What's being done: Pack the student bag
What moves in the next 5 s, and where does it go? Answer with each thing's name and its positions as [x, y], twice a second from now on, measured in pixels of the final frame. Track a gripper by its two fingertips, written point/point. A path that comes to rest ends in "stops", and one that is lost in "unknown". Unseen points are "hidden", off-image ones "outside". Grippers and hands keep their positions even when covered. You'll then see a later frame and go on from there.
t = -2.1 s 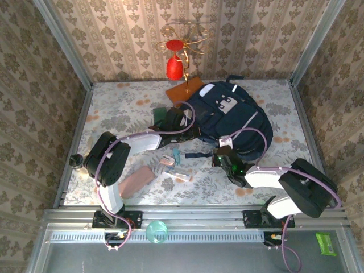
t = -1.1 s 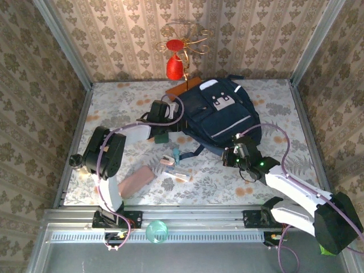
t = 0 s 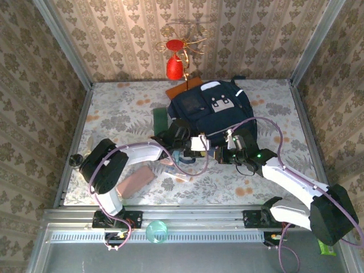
navy blue backpack: [214, 117] [213, 118] [209, 120] [205, 122] [203, 124] [202, 125] stops
dark green rectangular case: [161, 125] [161, 125] [161, 125] [160, 125] [159, 125] [158, 125] [157, 125] [156, 124] [152, 123] stops
robot's left gripper: [205, 138]/[206, 151] [204, 145]/[204, 145] [191, 134]/[192, 144] [207, 141]/[207, 153] [202, 149]/[202, 149] [190, 140]/[191, 149] [208, 141]/[208, 154] [209, 149]/[209, 150] [197, 149]/[197, 149] [195, 143]/[195, 144] [192, 139]/[192, 140]
robot's right gripper: [215, 155]/[215, 155] [223, 155]/[223, 156] [221, 156]/[221, 156] [212, 156]/[213, 156] [224, 154]/[224, 154] [221, 154]/[222, 154] [215, 154]/[215, 154] [217, 155]/[217, 155] [234, 151]/[234, 151] [239, 139]/[239, 140] [241, 130]/[242, 130]

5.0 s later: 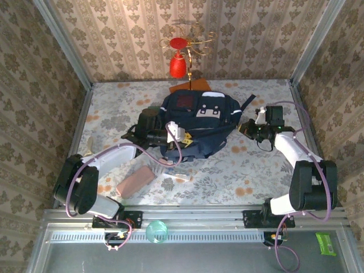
navy blue backpack: [200, 123] [208, 125] [210, 128] [211, 129] [210, 129] [210, 125] [218, 128] [226, 131] [224, 130] [219, 129] [219, 129]
gold wire rack with wooden base: [189, 64] [195, 64] [205, 63] [212, 63] stops
red wine glass: [178, 60] [183, 60] [194, 59] [201, 59] stops
robot's left gripper: [192, 139]/[192, 140] [202, 138]/[202, 139] [198, 148]/[198, 149] [194, 148]/[194, 148] [195, 149]/[195, 149] [195, 151]/[194, 151] [197, 153]/[197, 154] [194, 144]/[194, 144] [181, 122]/[184, 129] [162, 115]/[171, 121] [197, 137]/[200, 138]
robot's right gripper: [241, 130]/[242, 130] [250, 136]/[250, 136] [252, 146]/[252, 146] [253, 131]/[265, 138] [246, 124]/[251, 128] [239, 102]/[239, 102] [246, 109]/[246, 109] [263, 131]/[263, 132] [247, 151]/[251, 154] [242, 149]/[253, 155] [230, 143]/[240, 145]

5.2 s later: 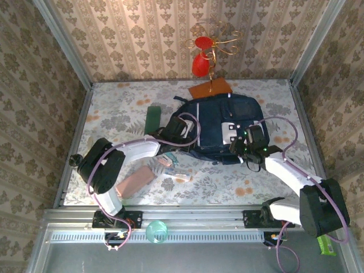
robot's left gripper: [189, 141]/[193, 142] [186, 136]/[194, 139] [207, 143]/[215, 150] [212, 147]/[218, 153] [213, 148]/[218, 152] [215, 148]/[215, 149] [213, 147]/[213, 147] [206, 145]/[206, 145] [197, 143]/[197, 143] [199, 140]/[199, 140] [204, 133]/[204, 133]
robot's right gripper: [233, 147]/[241, 150] [223, 151]/[228, 153] [233, 148]/[238, 151] [233, 148]/[238, 151] [233, 148]/[239, 151] [234, 148]/[239, 151] [234, 148]/[240, 151] [238, 146]/[244, 150] [242, 142]/[250, 147] [214, 150]/[224, 149] [207, 148]/[216, 143]

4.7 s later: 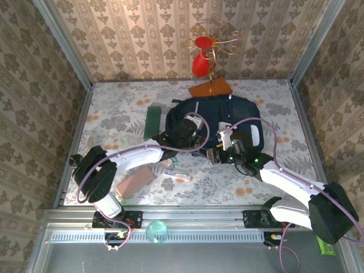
robot's left gripper: [201, 137]/[201, 137] [203, 133]/[203, 133] [201, 129]/[201, 129] [193, 122]/[193, 122] [201, 131]/[209, 136] [202, 132]/[210, 137] [206, 134]/[207, 134] [198, 135]/[198, 135] [196, 138]/[196, 138] [190, 147]/[192, 148] [196, 140]/[205, 144]
robot's right gripper: [209, 151]/[218, 147] [208, 146]/[215, 142] [213, 141]/[213, 141] [219, 142]/[220, 142] [217, 142]/[217, 142] [216, 143]/[216, 143] [215, 143]/[215, 143] [217, 141]/[218, 141] [216, 142]/[216, 142] [216, 145]/[217, 145] [216, 146]/[217, 146]

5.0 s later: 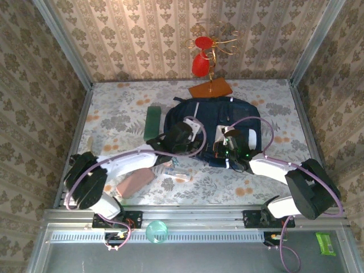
navy blue backpack: [214, 131] [214, 131] [214, 131] [214, 131] [214, 131] [214, 131] [213, 130] [212, 130] [213, 129] [217, 129] [222, 128]
robot's left gripper: [197, 140]/[205, 144] [190, 149]/[203, 153] [192, 146]/[199, 148] [194, 143]/[194, 143] [193, 143]/[193, 143] [191, 140]/[191, 140] [193, 138]/[193, 138] [192, 138]/[192, 138] [191, 137]/[191, 137] [189, 134]/[189, 134] [182, 125]/[182, 125]
robot's right gripper: [216, 146]/[217, 146] [216, 145]/[217, 146] [217, 145]/[218, 145] [217, 144]/[218, 145] [216, 144]/[218, 145] [210, 147]/[216, 146] [202, 151]/[209, 147] [200, 150]/[207, 145] [206, 146]/[207, 146] [215, 145]/[215, 145] [220, 145]/[220, 145]

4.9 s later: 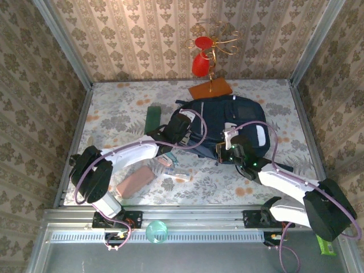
navy blue backpack: [221, 128] [225, 126] [228, 128] [229, 129] [229, 129] [230, 131] [230, 133] [230, 133] [230, 133] [231, 134] [233, 136]
robot's left gripper: [183, 126]/[183, 126] [186, 126]/[186, 126] [194, 133]/[194, 133] [194, 133]/[194, 133] [193, 132]/[193, 132] [188, 127]/[188, 127] [188, 121]/[188, 121] [189, 128]/[189, 128] stops
robot's right gripper: [219, 145]/[220, 145] [226, 144]/[227, 144] [210, 147]/[221, 141] [203, 146]/[212, 140] [209, 139]/[210, 139] [219, 141]/[220, 140] [227, 140]/[227, 140] [212, 147]/[224, 141] [199, 148]/[211, 140] [201, 141]/[205, 138] [211, 144]/[212, 144]

